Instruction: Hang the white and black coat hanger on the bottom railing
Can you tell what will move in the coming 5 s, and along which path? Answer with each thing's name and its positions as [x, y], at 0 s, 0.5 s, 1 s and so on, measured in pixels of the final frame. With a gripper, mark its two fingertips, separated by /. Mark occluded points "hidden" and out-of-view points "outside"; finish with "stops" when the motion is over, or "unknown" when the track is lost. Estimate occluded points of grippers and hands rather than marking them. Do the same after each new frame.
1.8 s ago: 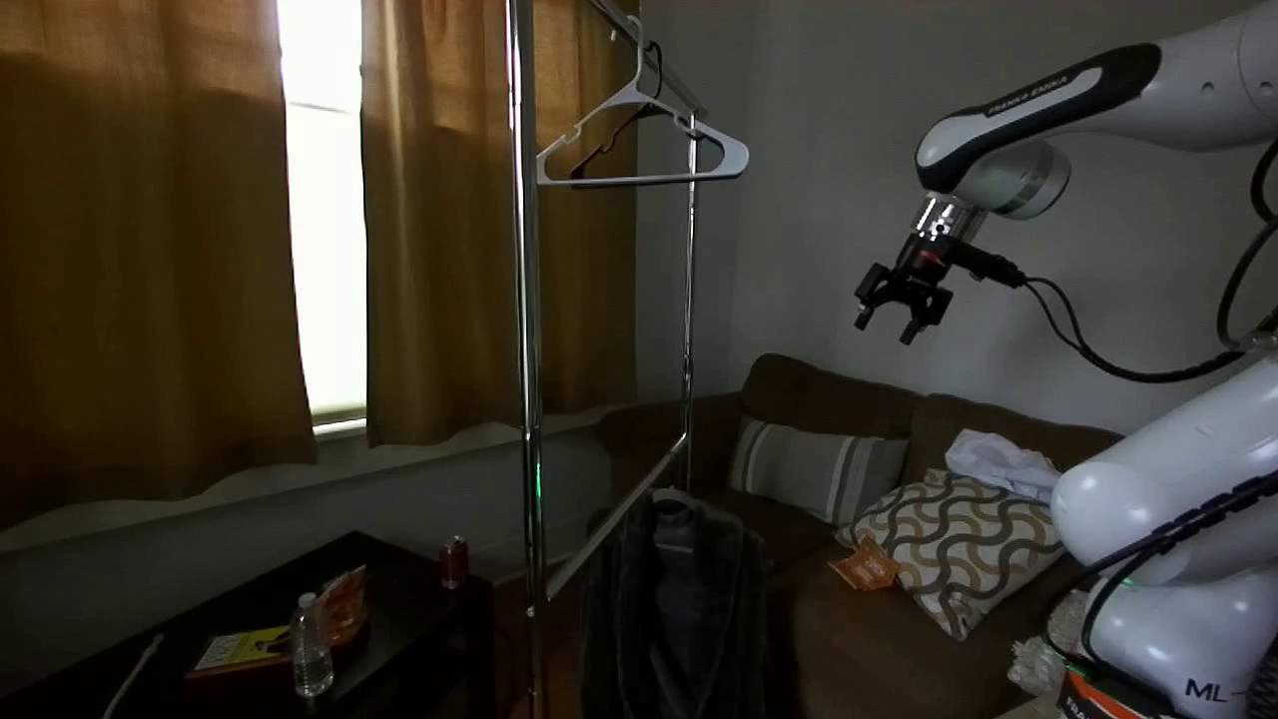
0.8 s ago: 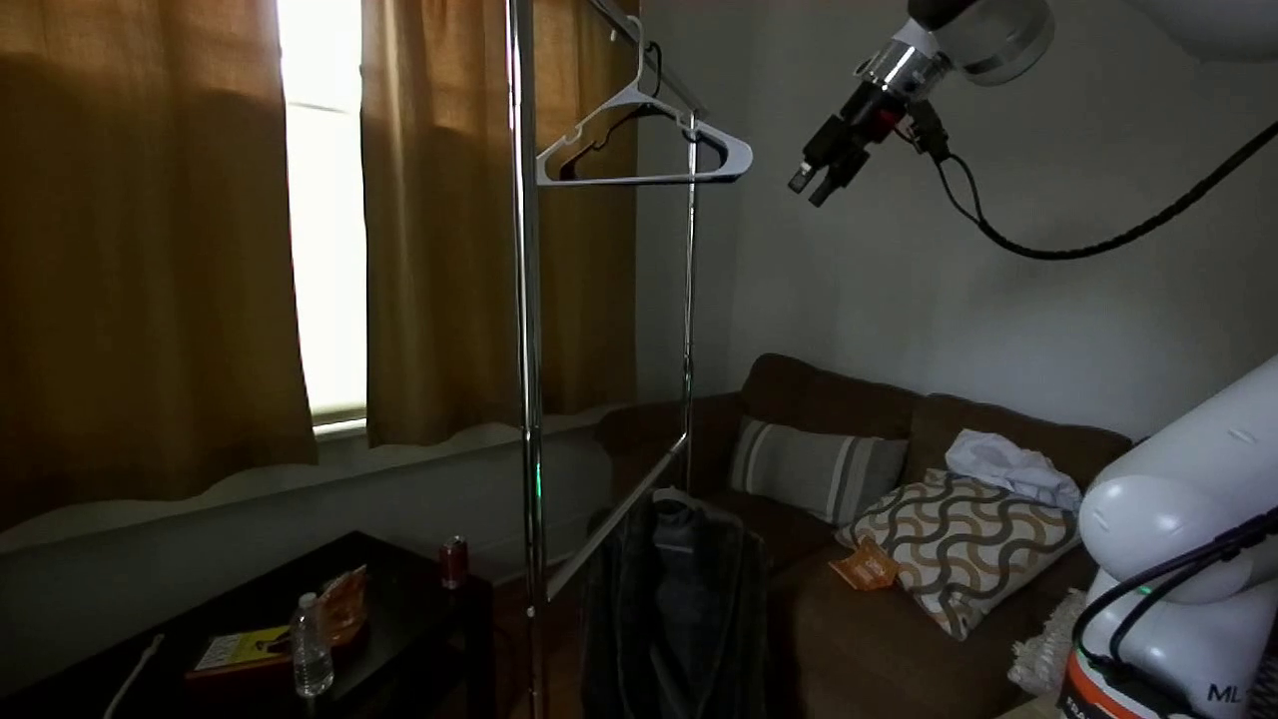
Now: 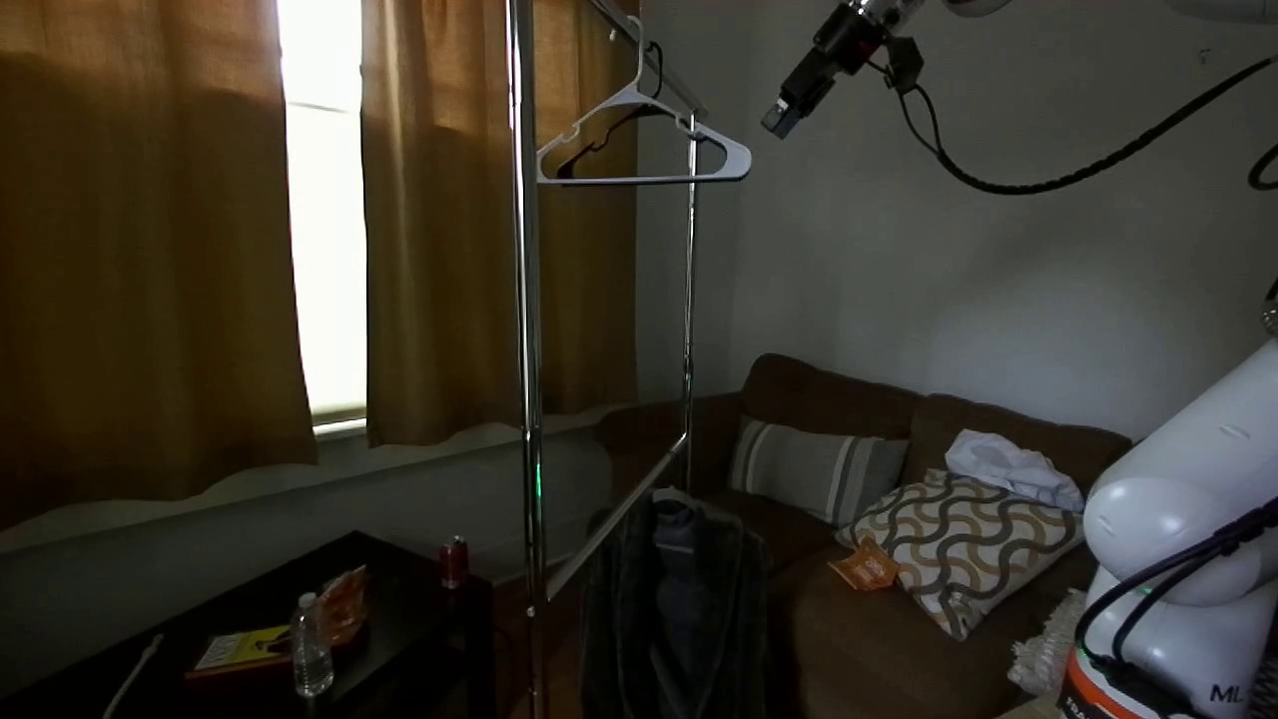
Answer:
gripper: [778, 136]/[768, 131] [756, 109]/[750, 102] [722, 111]/[712, 104] [688, 127]/[674, 119] [686, 126]/[671, 118] [686, 126]/[671, 118] [686, 126]/[671, 118] [664, 124]/[649, 117] [648, 113]/[632, 108] [625, 99]/[619, 97] [616, 95]/[614, 94]

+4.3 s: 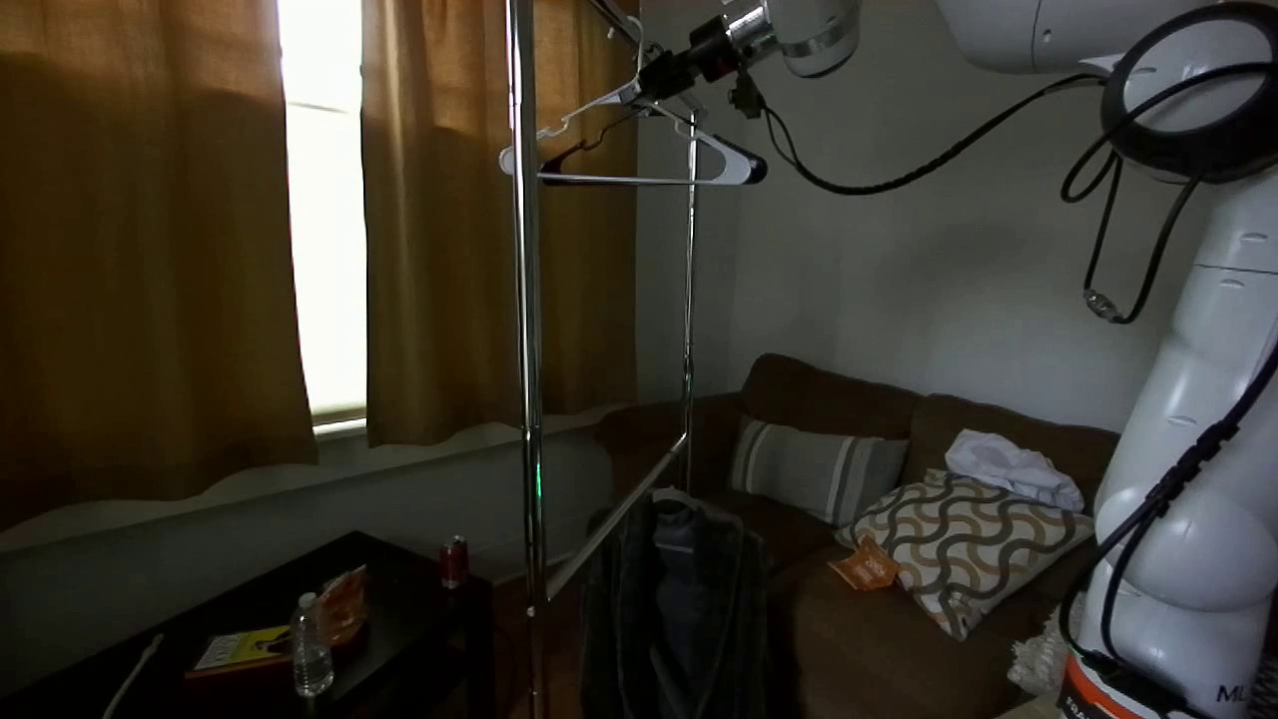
white coat hanger: [631, 134] [637, 115] [643, 97] [653, 82] [716, 108] [774, 137] [769, 208] [762, 275] [752, 301] [754, 313] [759, 354]
gripper: [632, 105]/[623, 101] [617, 96]/[615, 95] [616, 80]/[614, 79] [637, 34]/[636, 33] [694, 56]/[692, 55] [735, 116]/[734, 115] [727, 204]/[726, 204] [714, 272]/[713, 273] [704, 292]/[702, 292] [704, 302]/[703, 303] [717, 345]/[715, 346]

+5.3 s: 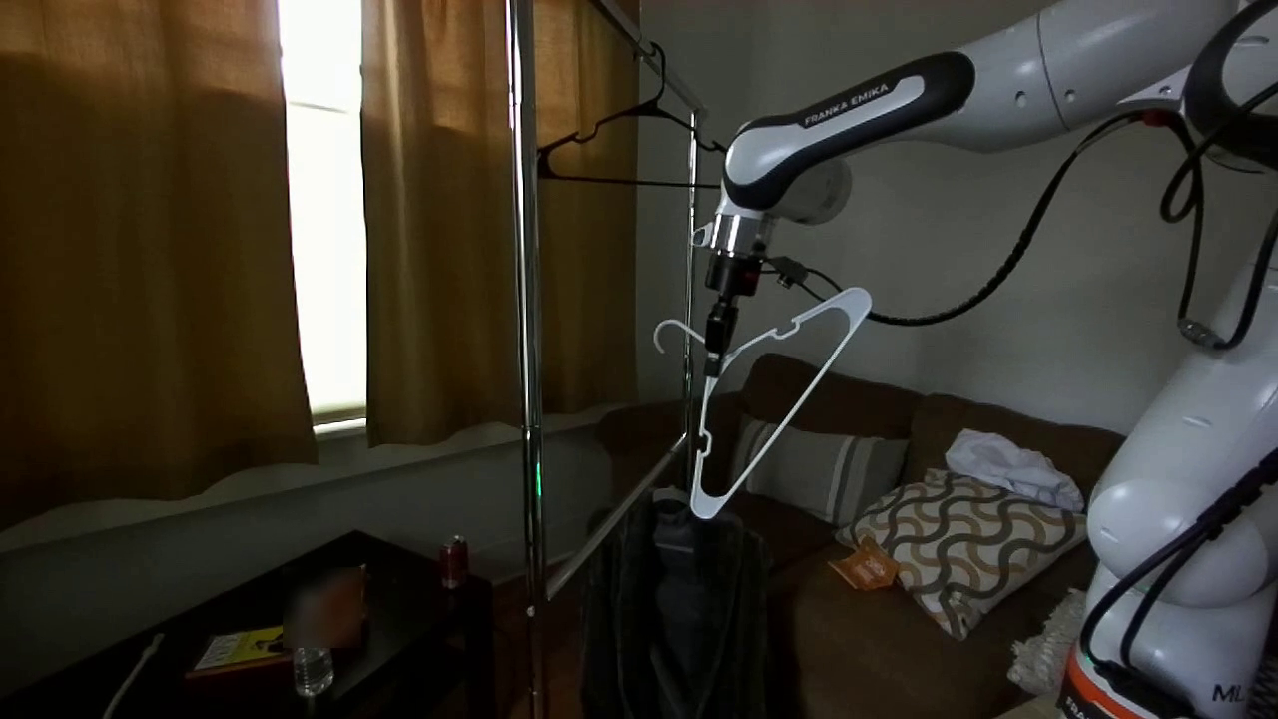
white coat hanger: [759, 382] [736, 431] [718, 473] [706, 503] [694, 533] [685, 551] [679, 563] [679, 572] [667, 583] [652, 594] [600, 583]
gripper: [713, 375]/[712, 376] [693, 431]/[692, 432] [672, 469]/[671, 471] [661, 502]/[660, 503] [657, 526]/[656, 528] [649, 538]/[648, 540] [644, 550]/[643, 552] [645, 559]/[643, 561] [647, 558]/[640, 567] [660, 546]/[647, 563] [688, 497]/[678, 509]

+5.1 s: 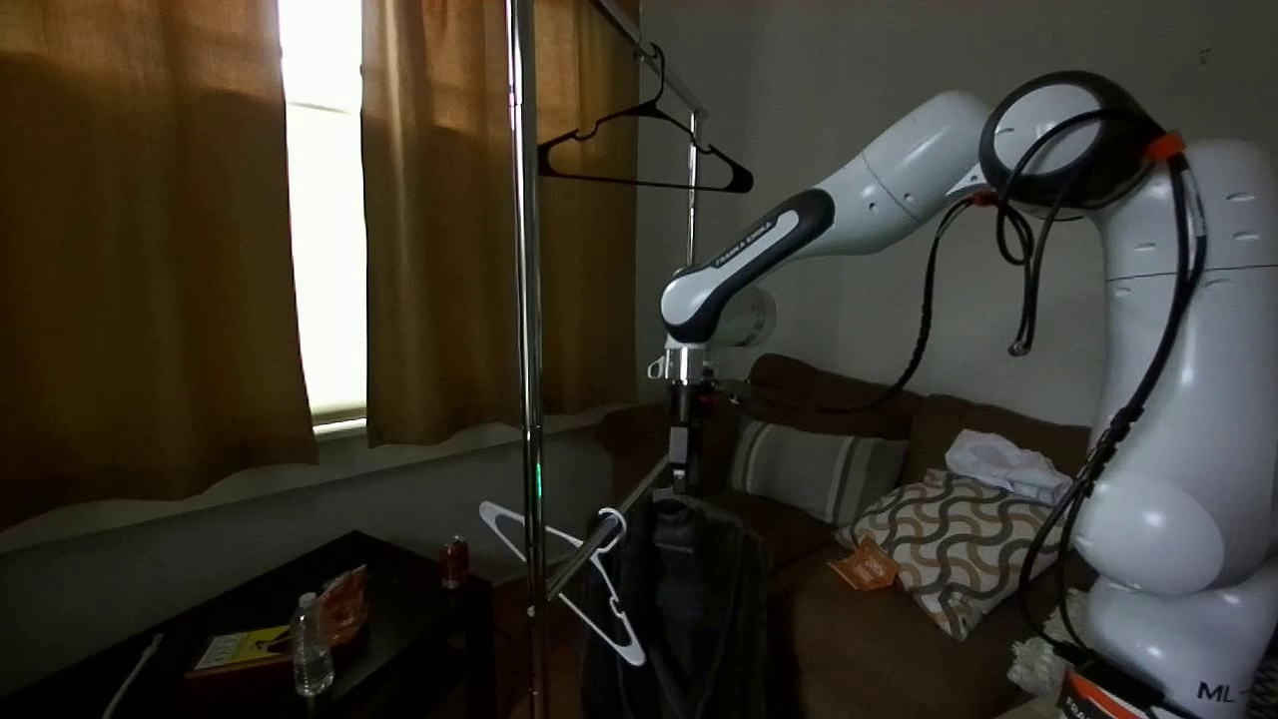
white coat hanger: [579, 573] [585, 578] [591, 583] [640, 598] [601, 587] [640, 601] [628, 601] stops
gripper: [692, 487]/[682, 497] [724, 408]/[717, 415] [749, 337]/[744, 346] [750, 330]/[746, 339] [800, 285]/[798, 296] [862, 193]/[863, 207] [813, 145]/[805, 164] [749, 137]/[734, 145] [709, 132]/[692, 129] stops

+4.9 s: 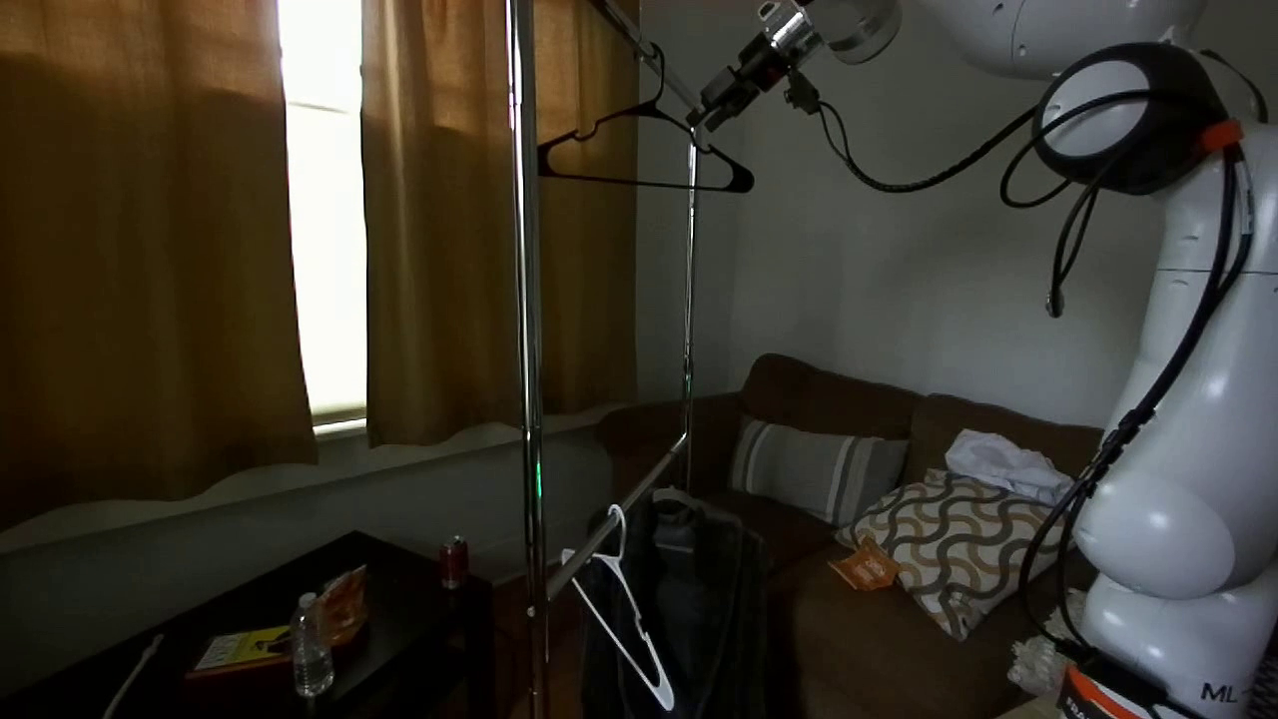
black coat hanger: [647, 140] [647, 140] [647, 140] [647, 140] [650, 140] [652, 140] [650, 138] [653, 120] [688, 115] [748, 130] [807, 144]
gripper: [708, 130]/[691, 126] [696, 139]/[679, 136] [673, 126]/[657, 115] [665, 126]/[652, 107] [651, 134]/[645, 121] [646, 124]/[641, 110] [637, 119]/[636, 115] [639, 100]/[639, 99] [665, 66]/[665, 65] [729, 62]/[729, 61] [779, 126]/[779, 125]

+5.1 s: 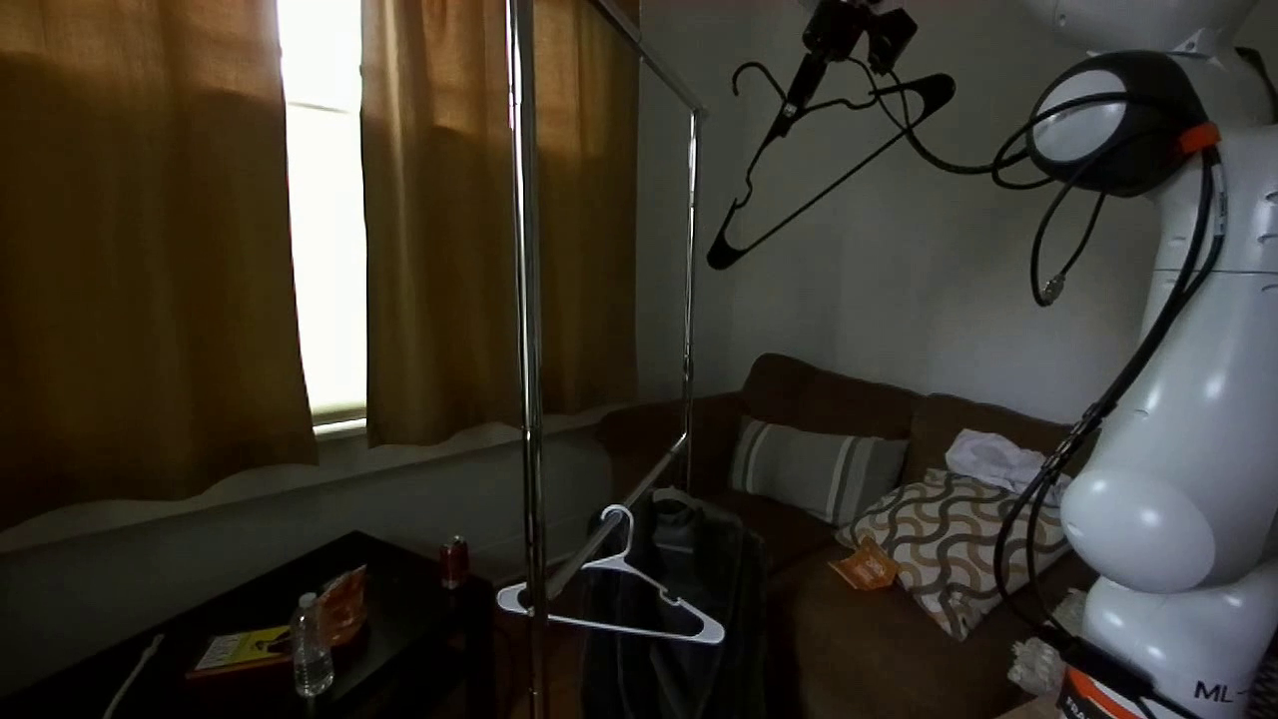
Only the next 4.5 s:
black coat hanger: [815, 146] [793, 186] [796, 190] [788, 235] [782, 292] [777, 346] [783, 360] [777, 394] [755, 452] [722, 500]
gripper: [781, 137]/[781, 136] [760, 178]/[760, 177] [762, 177]/[762, 177] [756, 226]/[755, 226] [743, 273]/[743, 273] [749, 329]/[749, 330] [756, 333]/[756, 334] [756, 375]/[756, 376] [730, 427]/[729, 428] [694, 469]/[694, 470]

